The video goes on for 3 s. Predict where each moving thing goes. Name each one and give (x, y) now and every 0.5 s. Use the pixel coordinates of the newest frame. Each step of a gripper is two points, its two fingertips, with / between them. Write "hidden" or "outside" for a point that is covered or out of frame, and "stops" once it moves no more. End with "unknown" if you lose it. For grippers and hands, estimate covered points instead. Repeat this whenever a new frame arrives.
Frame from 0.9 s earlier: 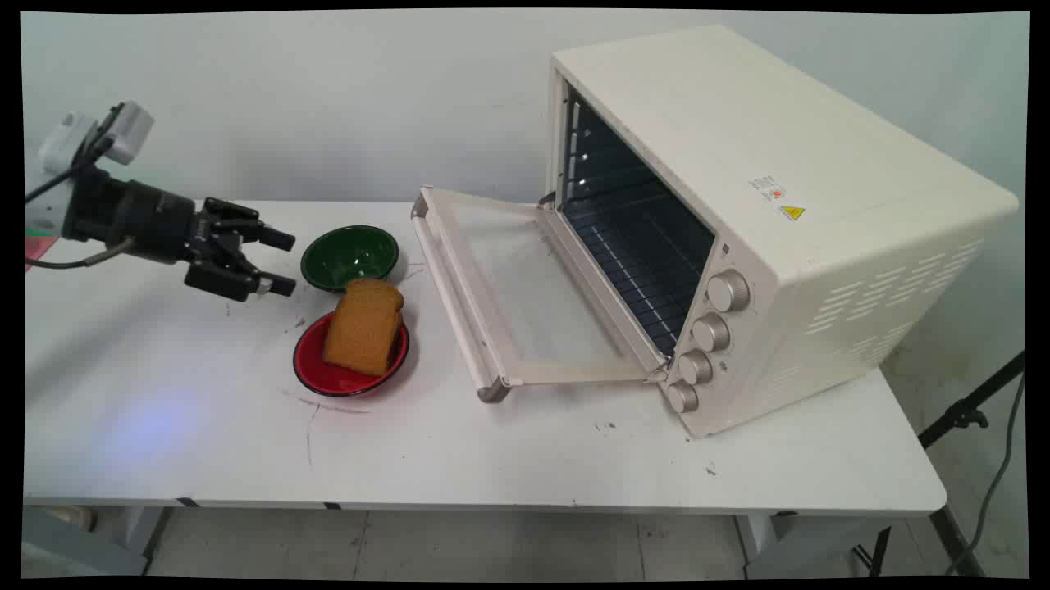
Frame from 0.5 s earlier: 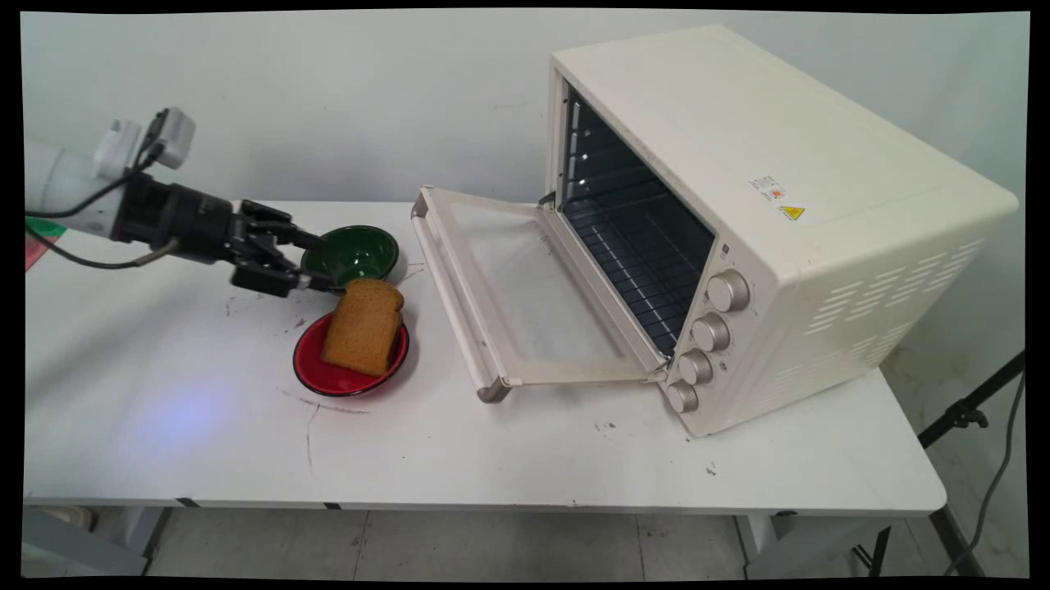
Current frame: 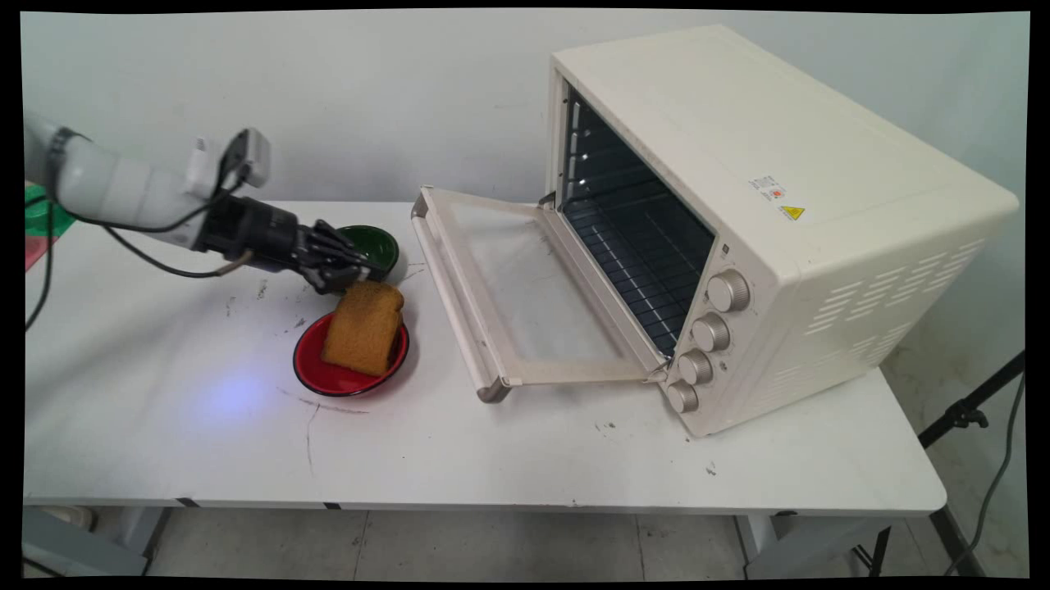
toaster oven glass door: (530, 288) (530, 288) (530, 288) (532, 286) (534, 282) (543, 266) (556, 246)
black robot gripper: (376, 274)/(371, 262) (417, 287)/(415, 280) (440, 296)/(438, 288) (455, 294)/(453, 286) (469, 290)/(468, 282) (484, 261)/(482, 253) (507, 220)/(504, 211)

